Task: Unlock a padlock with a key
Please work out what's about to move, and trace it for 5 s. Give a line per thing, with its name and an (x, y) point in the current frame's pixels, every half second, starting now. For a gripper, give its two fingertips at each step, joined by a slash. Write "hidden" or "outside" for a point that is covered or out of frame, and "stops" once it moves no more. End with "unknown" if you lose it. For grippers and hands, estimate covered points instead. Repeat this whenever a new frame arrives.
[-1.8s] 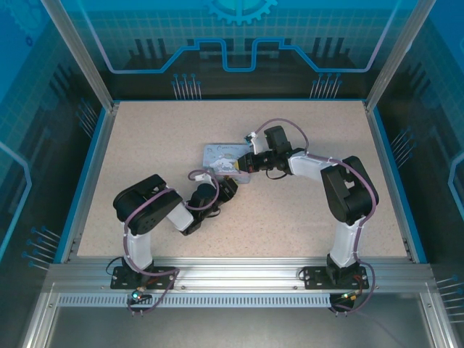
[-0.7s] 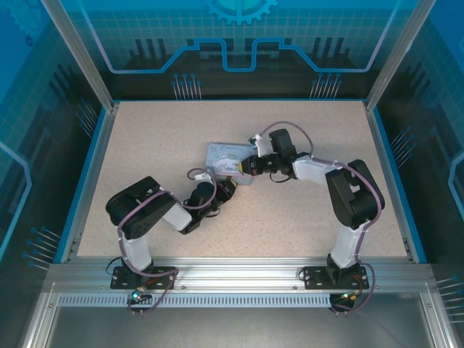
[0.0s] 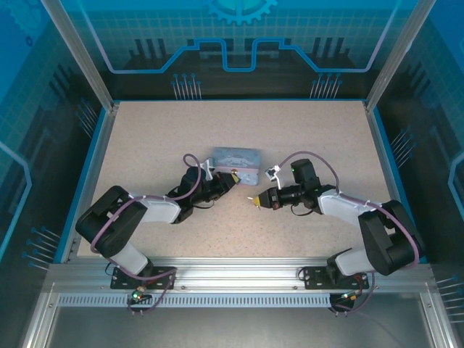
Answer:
light blue tin box: (236, 166) (237, 167) (237, 167) (236, 165) (236, 164) (235, 162) (235, 162) (234, 161) (233, 160) stops
small silver keys: (252, 199) (248, 191) (249, 186) (247, 183) (245, 181) (244, 178) (244, 177) (243, 175) (242, 175) (240, 174) (238, 175)
robot's right gripper: (256, 199)/(256, 199) (251, 191)/(251, 191) (252, 185)/(252, 185) (251, 183)/(251, 183) (249, 182)/(249, 182) (245, 178)/(245, 178) (245, 177)/(245, 177) (246, 175)/(246, 175) (246, 172)/(246, 172) (242, 174)/(242, 174) (238, 176)/(238, 176)

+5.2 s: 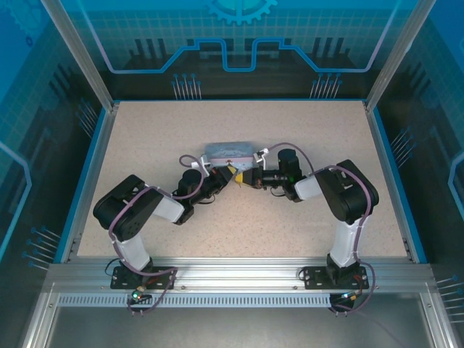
light blue tin box: (229, 159) (237, 163) (238, 167) stops
small padlock: (231, 166) (236, 173) (235, 177) stops
small silver keys: (236, 176) (245, 181) (249, 191) (246, 190) (243, 189) (241, 189) (241, 188) (242, 185) (243, 181) (241, 188) (241, 187)
robot's left gripper: (233, 167)/(233, 167) (236, 175)/(237, 174) stops
robot's right gripper: (237, 176)/(237, 176) (248, 182)/(248, 182) (250, 194)/(250, 194) (246, 190)/(246, 190) (245, 192)/(245, 192) (244, 192)/(244, 192) (243, 190)/(243, 190) (245, 188)/(245, 188) (246, 185)/(246, 185) (243, 191)/(243, 191) (243, 190)/(243, 190)

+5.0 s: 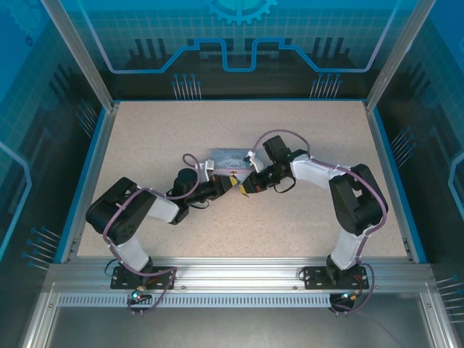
small silver keys: (241, 187) (242, 185) (244, 183) (250, 189) (247, 186) (244, 183) stops
robot's right gripper: (243, 190)/(243, 190) (245, 187)/(245, 187) (246, 185)/(246, 185) (253, 190)/(253, 190) (249, 187)/(249, 187) (246, 183)/(246, 183) stops

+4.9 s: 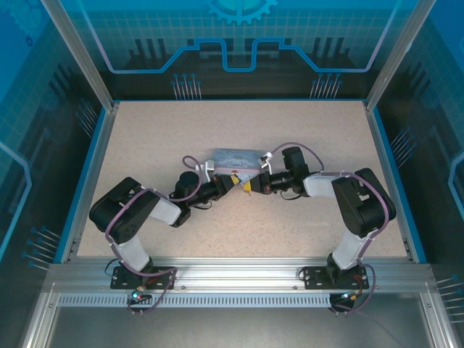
small silver keys: (244, 184) (244, 181) (243, 179) (243, 177) stops
robot's right gripper: (246, 186)/(246, 186) (246, 182)/(246, 182) (246, 178)/(246, 178) (245, 177)/(245, 177) (245, 176)/(245, 176) (245, 176)/(245, 176) (244, 176)/(244, 176) (244, 176)/(244, 176) (243, 175)/(243, 175) (245, 176)/(245, 176) (247, 176)/(247, 176)

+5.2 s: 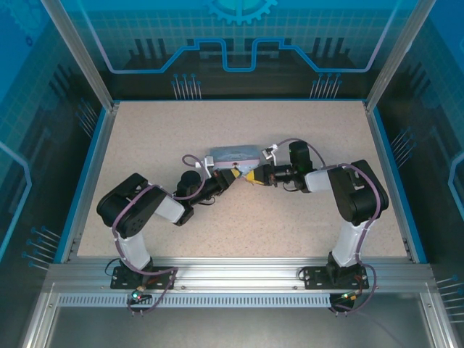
small silver keys: (246, 175) (251, 178) (253, 184) (251, 183) (248, 180) (247, 179) stops
robot's right gripper: (248, 175)/(248, 175) (252, 179)/(252, 179) (258, 182)/(258, 182) (254, 182)/(254, 182) (252, 178)/(252, 178) (251, 178)/(251, 178) (249, 177)/(249, 177) (246, 175)/(246, 175) (247, 176)/(247, 176) (251, 175)/(251, 175) (251, 175)/(251, 175)

